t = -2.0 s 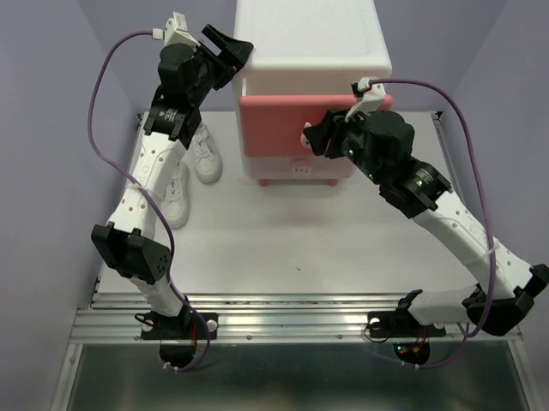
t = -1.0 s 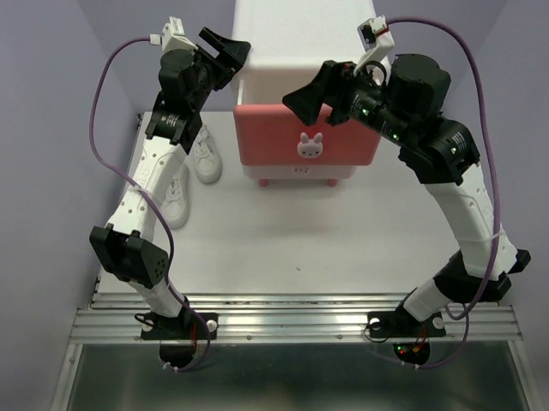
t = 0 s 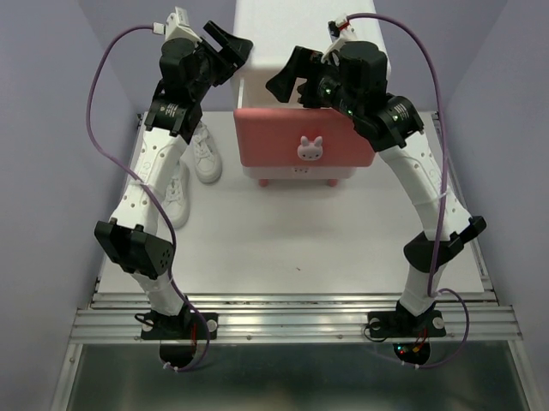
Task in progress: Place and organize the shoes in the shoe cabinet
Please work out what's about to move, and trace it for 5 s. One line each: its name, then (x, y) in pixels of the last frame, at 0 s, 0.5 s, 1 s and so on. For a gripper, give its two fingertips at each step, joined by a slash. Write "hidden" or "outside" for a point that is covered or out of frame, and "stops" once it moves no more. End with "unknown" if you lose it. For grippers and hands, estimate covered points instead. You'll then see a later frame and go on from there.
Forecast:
pink drawer with bunny knob: (310, 124) (312, 137) (316, 145) (316, 145) (316, 145) (307, 146) (286, 150) stops
white shoe cabinet: (308, 90) (308, 90) (308, 90) (308, 90) (308, 90) (303, 91) (293, 92) stops
white sneaker: (175, 192) (175, 192) (175, 192) (175, 192) (175, 192) (175, 192) (175, 192) (175, 192) (175, 192) (172, 184) (164, 134)
robot's left gripper: (232, 64)/(251, 49) (232, 64)/(251, 49) (232, 64)/(251, 49) (231, 64)/(251, 49) (231, 63)/(250, 47) (220, 61)/(240, 43) (173, 80)/(194, 58) (146, 148)/(166, 127) (157, 181)/(178, 165) (177, 184)/(177, 184) (151, 109)/(151, 109)
robot's right gripper: (263, 88)/(292, 91) (262, 133)/(282, 136) (267, 159)/(277, 165) (271, 94)/(292, 98) (350, 4)/(375, 20) (351, 21)/(378, 33) (356, 33)/(386, 43) (355, 34)/(383, 44) (354, 35)/(382, 45) stops

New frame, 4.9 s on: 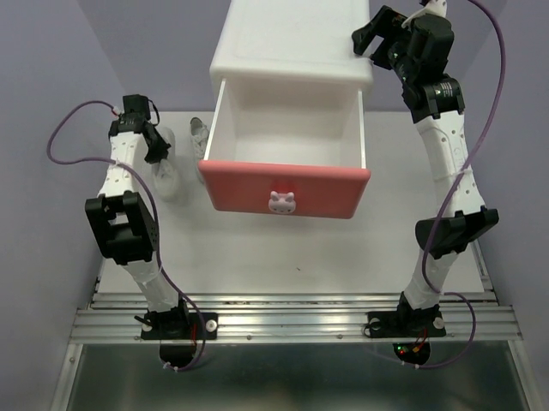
white sneaker: (165, 164) (162, 54) (211, 21) (240, 80) (248, 116) (249, 128) (248, 133) (249, 138) stops
robot's left gripper: (162, 155)/(162, 155) (149, 38)/(150, 38) (194, 14)/(195, 14) (232, 85)/(233, 85) (241, 124)/(242, 124) (245, 139)/(247, 139) (243, 139)/(244, 138) (240, 134)/(254, 129) (240, 119)/(266, 109) (196, 60)/(227, 46) (151, 75)/(170, 53)

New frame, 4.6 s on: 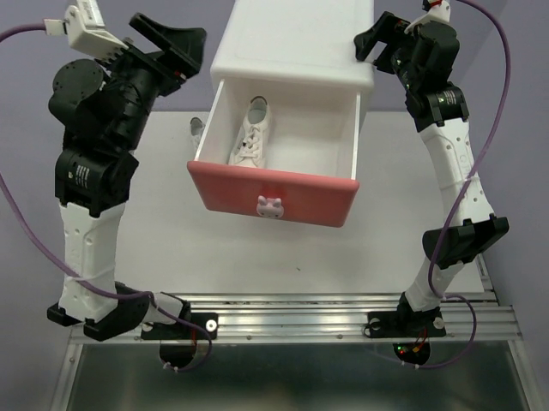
white sneaker: (205, 151) (205, 151) (205, 151) (193, 127) (174, 87) (154, 47) (212, 49) (255, 79) (268, 122) (275, 134) (279, 139)
robot's left gripper: (174, 47)/(203, 29) (155, 89)/(174, 67) (180, 145)/(198, 128) (200, 153)/(211, 144) (200, 148)/(200, 148) (154, 61)/(154, 61) (197, 20)/(197, 20) (234, 100)/(234, 100) (250, 137)/(250, 137) (258, 148)/(258, 148) (264, 150)/(264, 150)

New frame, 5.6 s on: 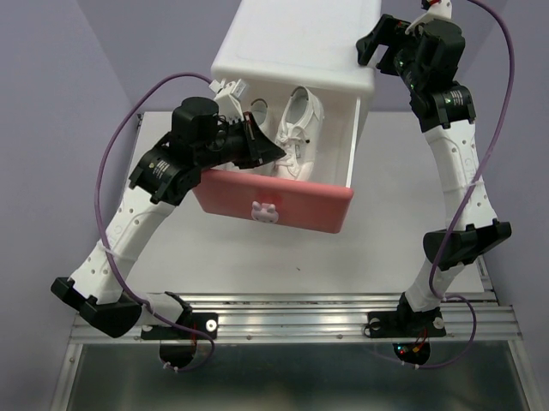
pink drawer with bunny knob: (274, 158) (274, 158) (274, 158) (274, 158) (274, 158) (274, 158) (274, 158) (274, 158) (274, 158) (277, 152) (281, 143)
white sneaker: (250, 144) (250, 144) (250, 144) (250, 144) (250, 144) (250, 145) (250, 146) (250, 146) (250, 146) (254, 134) (261, 118)
white sneaker: (298, 138) (299, 136) (283, 143) (284, 144) (284, 146) (285, 149) (285, 150) (285, 150) (285, 150) (288, 138) (292, 121)
robot's left gripper: (282, 150)/(282, 150) (283, 146)/(283, 146) (271, 153)/(271, 153) (272, 153)/(272, 153) (270, 158)/(270, 158) (265, 162)/(274, 160) (255, 150)/(282, 144) (237, 114)/(268, 111) (259, 167)/(277, 174) (239, 214)/(260, 219) (246, 175)/(272, 182)

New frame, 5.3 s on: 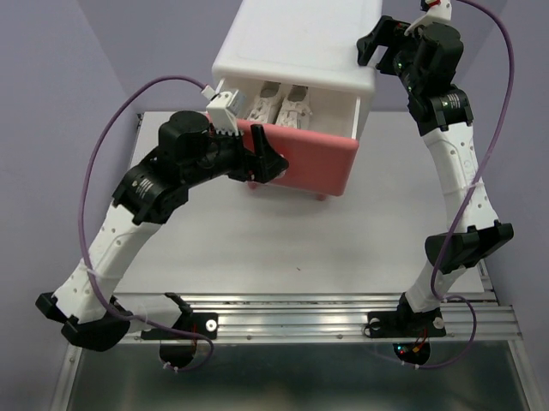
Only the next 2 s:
pink drawer with bunny knob: (284, 138) (293, 112) stops
robot's left gripper: (260, 154)/(288, 159) (282, 130)/(312, 126) (259, 108)/(292, 102) (125, 78)/(154, 56) unknown
robot's right gripper: (360, 46)/(392, 52) (360, 46)/(392, 54) (368, 42)/(399, 56) (445, 72)/(469, 98) unknown

